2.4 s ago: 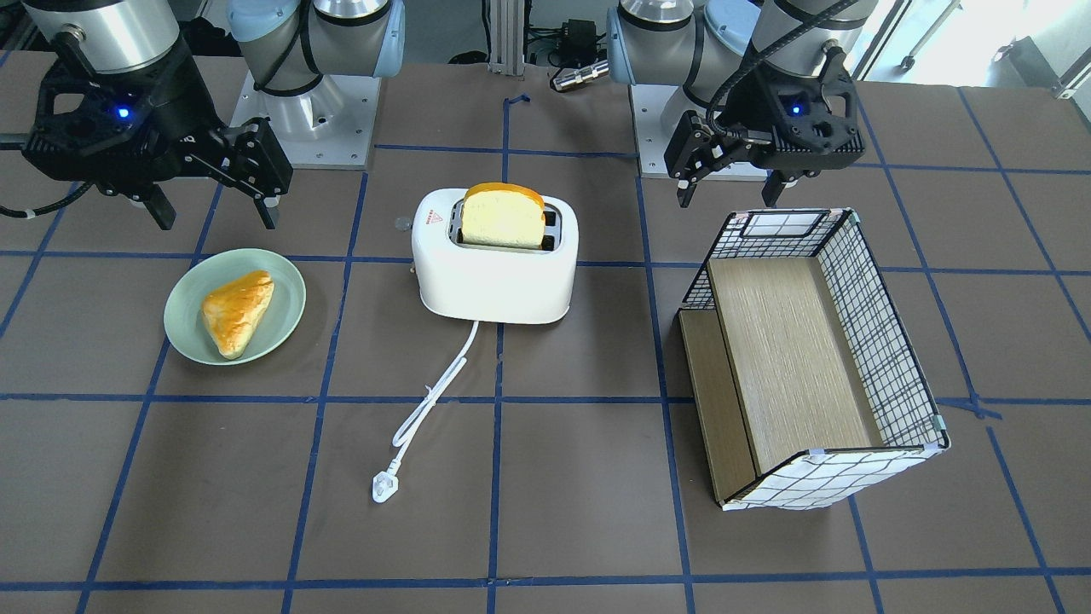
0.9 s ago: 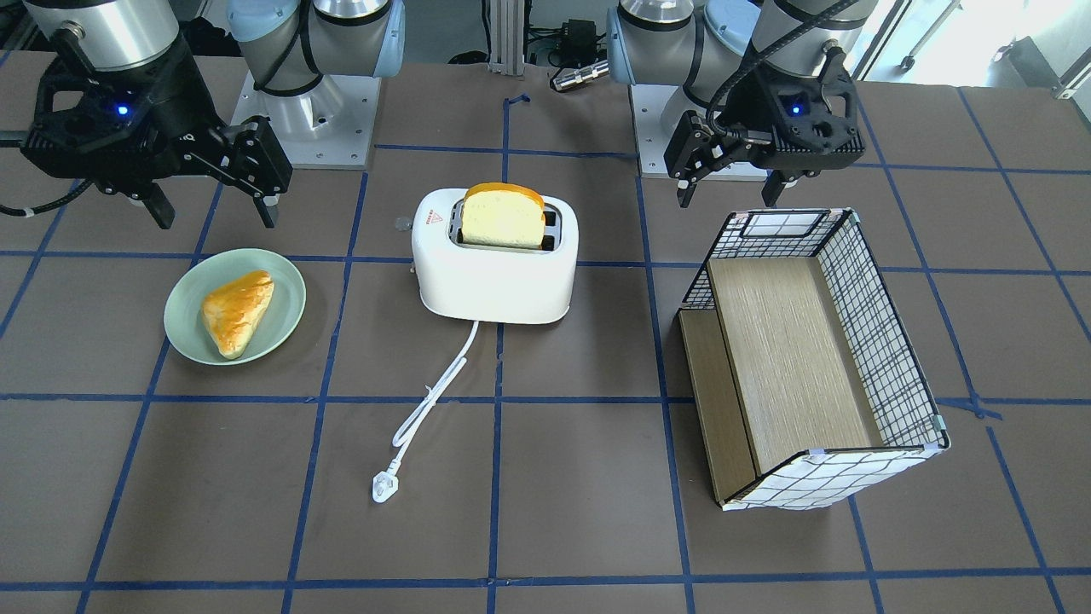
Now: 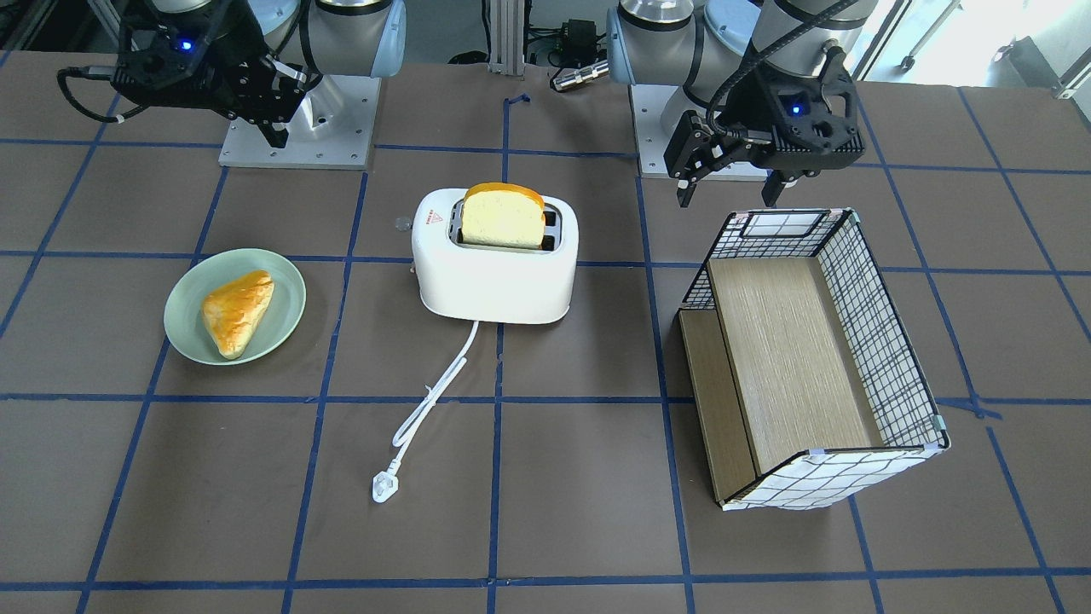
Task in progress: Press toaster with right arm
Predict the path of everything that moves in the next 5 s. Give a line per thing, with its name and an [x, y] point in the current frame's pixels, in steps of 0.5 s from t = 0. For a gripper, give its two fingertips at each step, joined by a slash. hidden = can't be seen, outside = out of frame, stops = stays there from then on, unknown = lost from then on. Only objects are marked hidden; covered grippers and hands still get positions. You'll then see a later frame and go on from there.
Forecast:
slice of bread: [503, 220] [503, 220] [503, 220] [503, 220] [503, 220] [503, 220] [503, 220] [503, 223] [502, 232] [502, 241] [502, 243]
grey toaster lever: [404, 223] [404, 223] [404, 223] [404, 223] [404, 223] [404, 223] [404, 224] [404, 228] [405, 236] [407, 245] [407, 247]
robot's right gripper: [280, 143]/[280, 143] [308, 191]/[307, 191] [342, 226]/[342, 226] [371, 223]/[371, 223] [374, 222]/[374, 222] [388, 219]/[388, 219] [395, 222]/[395, 222] [399, 226]/[398, 226] [400, 231]/[399, 231] [401, 239]/[400, 239] [397, 243]/[397, 243]

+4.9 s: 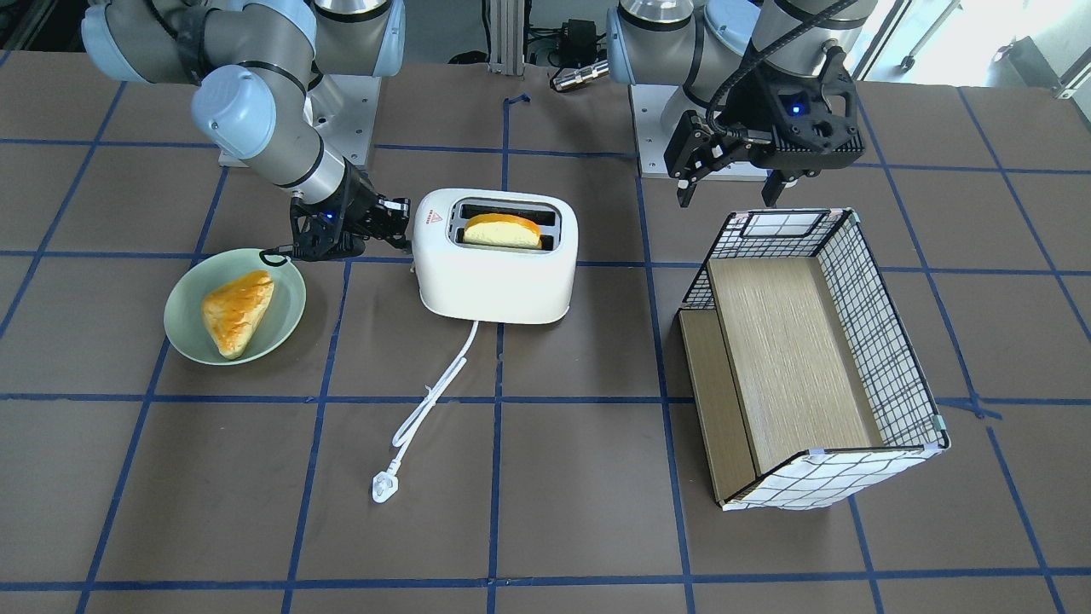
slice of bread: [501, 247] [504, 232] [506, 217] stops
grey toaster lever: [407, 251] [406, 237] [404, 223] stops
robot's right gripper: [400, 242]/[400, 242] [372, 246]/[372, 246] [336, 248]/[335, 248] [289, 233]/[289, 233] [283, 224]/[231, 220] [279, 215]/[186, 213] [284, 212]/[186, 215] [279, 216]/[179, 219] [267, 219]/[167, 220] [248, 221]/[146, 223] [258, 220]/[161, 218]

